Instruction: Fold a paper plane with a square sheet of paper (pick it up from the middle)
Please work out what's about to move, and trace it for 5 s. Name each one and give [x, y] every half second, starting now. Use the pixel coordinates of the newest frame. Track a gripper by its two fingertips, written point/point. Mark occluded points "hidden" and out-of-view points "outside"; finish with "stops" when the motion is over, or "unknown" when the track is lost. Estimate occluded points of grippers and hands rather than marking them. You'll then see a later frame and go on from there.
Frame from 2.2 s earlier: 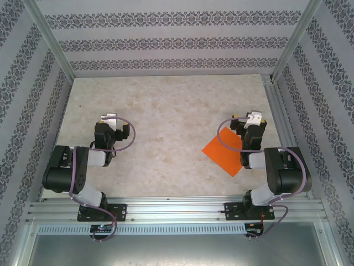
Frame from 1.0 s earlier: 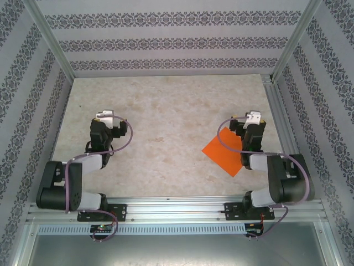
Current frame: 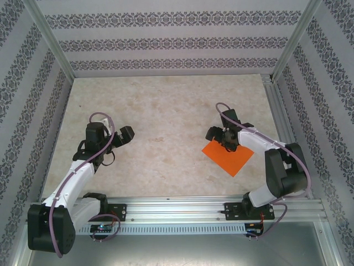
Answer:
orange square paper sheet: [229, 151] [215, 150] [204, 149] stops
robot's left gripper: [117, 138]/[132, 131] [117, 140]/[132, 133] [115, 142]/[131, 135] [118, 141]/[134, 134] [122, 140]/[137, 134] [122, 140]/[137, 134] [123, 140]/[138, 134] [123, 139]/[138, 134] [123, 139]/[139, 134] [128, 141]/[144, 136] [134, 140]/[150, 137]
robot's right gripper: [210, 138]/[225, 145] [193, 141]/[209, 144] [171, 155]/[187, 151] [195, 140]/[212, 141] [195, 147]/[212, 149] [194, 148]/[209, 150] [196, 148]/[209, 150] [194, 145]/[205, 147] [194, 145]/[204, 147] [195, 143]/[203, 144] [194, 148]/[208, 149]

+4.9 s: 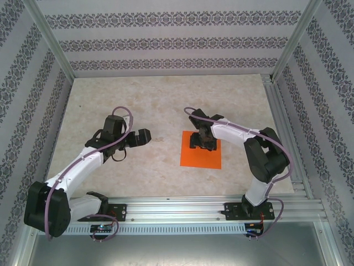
orange square paper sheet: [201, 150] [201, 149] [201, 149] [197, 146] [190, 142] [184, 140] [186, 145] [195, 147] [199, 149] stops
robot's left gripper: [133, 140]/[149, 136] [136, 140]/[152, 137] [136, 140]/[153, 137] [136, 140]/[153, 137] [136, 140]/[153, 137] [135, 139]/[152, 136] [140, 138]/[157, 136] [153, 141]/[170, 140] [163, 140]/[181, 140] [171, 143]/[187, 142] [178, 143]/[188, 142]
robot's right gripper: [194, 147]/[207, 148] [195, 150]/[208, 151] [196, 149]/[206, 150] [197, 149]/[205, 149] [194, 143]/[201, 144] [180, 136]/[187, 137] [188, 144]/[195, 147] [197, 146]/[205, 151] [203, 147]/[214, 151] [205, 148]/[216, 151] [206, 148]/[217, 151]

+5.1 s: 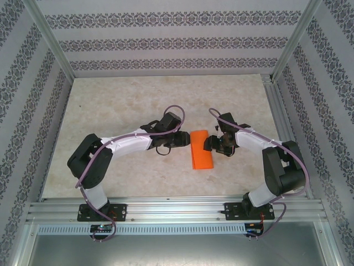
robot's left gripper: [179, 143]/[188, 141] [185, 145]/[191, 144] [187, 145]/[191, 144] [188, 144]/[192, 143] stops

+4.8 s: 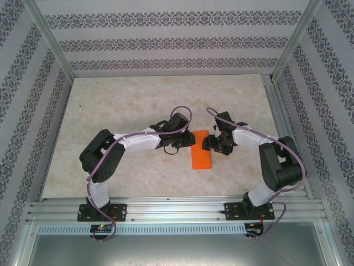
robot's left gripper: [189, 143]/[193, 142] [189, 143]/[193, 142] [189, 143]/[193, 142] [184, 141]/[188, 140] [191, 146]/[194, 145] [195, 150]/[197, 149] stops
robot's right gripper: [205, 149]/[216, 152] [205, 149]/[216, 152] [205, 150]/[216, 152] [205, 150]/[216, 152] [205, 150]/[216, 152] [205, 150]/[216, 152] [206, 141]/[213, 143] [202, 145]/[206, 147] [205, 150]/[209, 152] [205, 139]/[208, 141] [205, 141]/[209, 144]

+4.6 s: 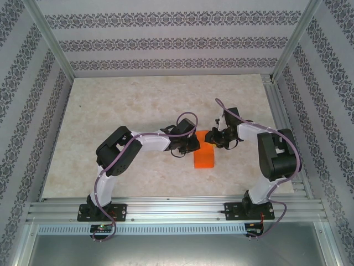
robot's right gripper: [205, 141]/[208, 143] [205, 138]/[209, 141] [206, 136]/[209, 138] [205, 127]/[209, 130] [206, 130]/[210, 133] [208, 146]/[211, 149] [208, 145]/[211, 148] [208, 157]/[212, 160] [208, 163]/[212, 166] [207, 158]/[212, 161] [209, 162]/[213, 165]

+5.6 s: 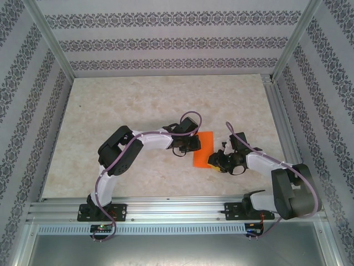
orange square paper sheet: [204, 150] [204, 150] [204, 150] [204, 150] [204, 150] [204, 150] [203, 150] [202, 150] [202, 150] [199, 150] [196, 151]
robot's left gripper: [196, 149]/[198, 148] [196, 149]/[198, 148] [196, 149]/[198, 148] [197, 149]/[198, 148] [197, 149]/[199, 148] [197, 149]/[199, 148] [197, 149]/[199, 148] [193, 148]/[198, 147] [176, 145]/[183, 144] [174, 147]/[181, 145] [172, 145]/[179, 143]
robot's right gripper: [207, 164]/[211, 167] [206, 150]/[210, 153] [208, 145]/[211, 148] [207, 143]/[211, 146] [206, 132]/[210, 134] [207, 132]/[210, 135] [205, 130]/[208, 133] [211, 129]/[216, 133] [207, 145]/[214, 149] [204, 148]/[211, 152] [196, 148]/[203, 151]

